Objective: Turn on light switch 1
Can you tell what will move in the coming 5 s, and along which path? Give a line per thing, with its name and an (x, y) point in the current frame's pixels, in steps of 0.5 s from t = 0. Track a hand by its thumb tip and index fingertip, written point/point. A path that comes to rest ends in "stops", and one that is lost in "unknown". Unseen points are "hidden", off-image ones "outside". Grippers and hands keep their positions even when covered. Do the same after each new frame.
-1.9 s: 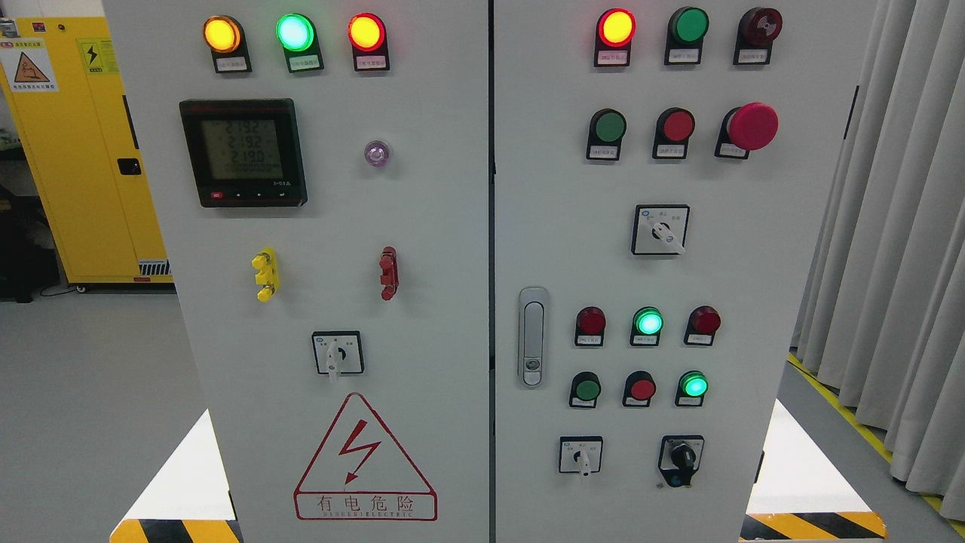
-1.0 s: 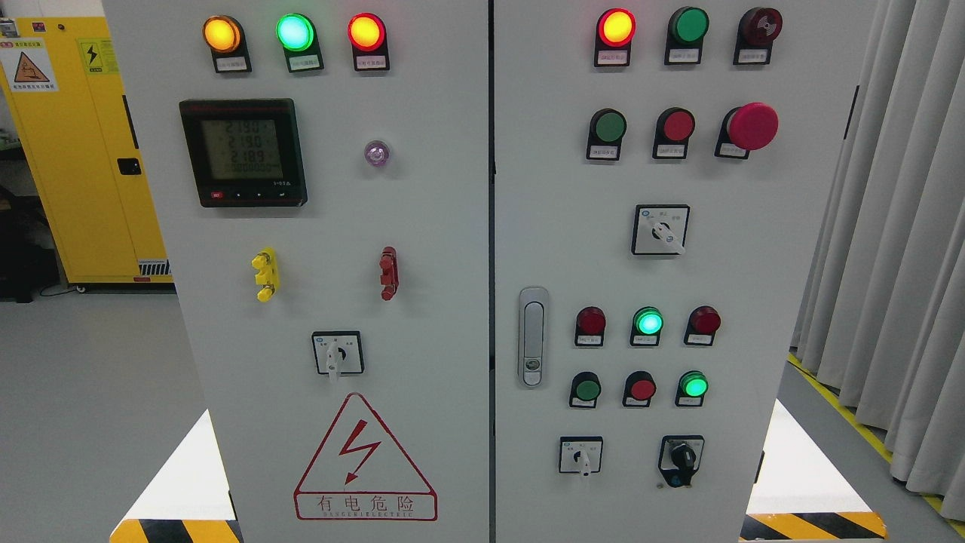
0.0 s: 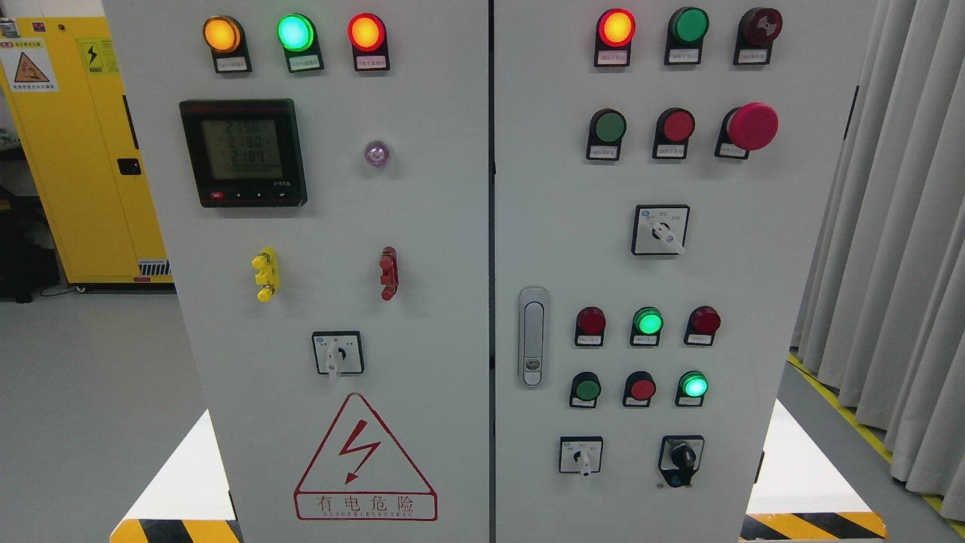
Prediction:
grey five-fingered robot hand: outside outside outside outside (289, 541)/(277, 531) (303, 511)/(282, 518) (316, 480)/(291, 493) (328, 451)/(301, 467) (335, 430)/(307, 445) (335, 412)/(309, 425) (334, 398)/(310, 411)

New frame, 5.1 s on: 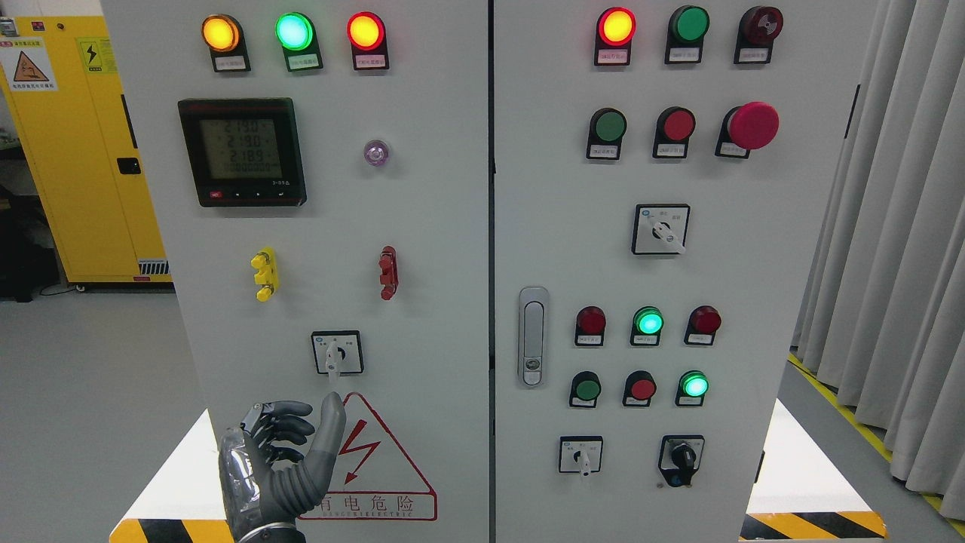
grey five-fingered robot hand: (333, 395)/(311, 409) (333, 385)/(312, 398) (336, 373)/(315, 386) (337, 368)/(317, 382) (338, 364)/(319, 378) (340, 362)/(321, 376) (342, 360)/(323, 375) stops

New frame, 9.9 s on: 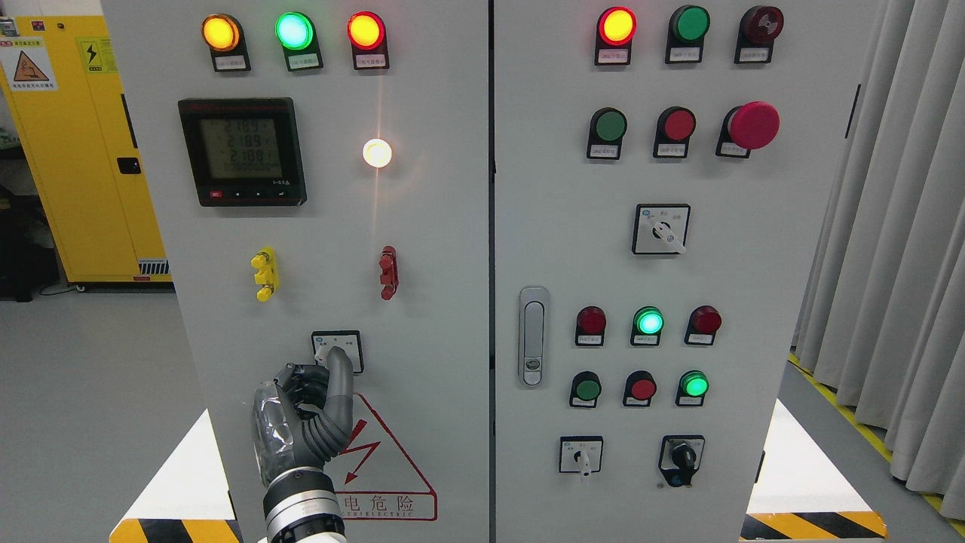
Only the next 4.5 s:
grey five-fingered robot hand: (336, 348)/(327, 373) (348, 346)/(333, 373) (351, 353)/(336, 380) (347, 378)/(333, 403) (334, 446)/(318, 468) (323, 499)/(306, 519) outside outside outside outside

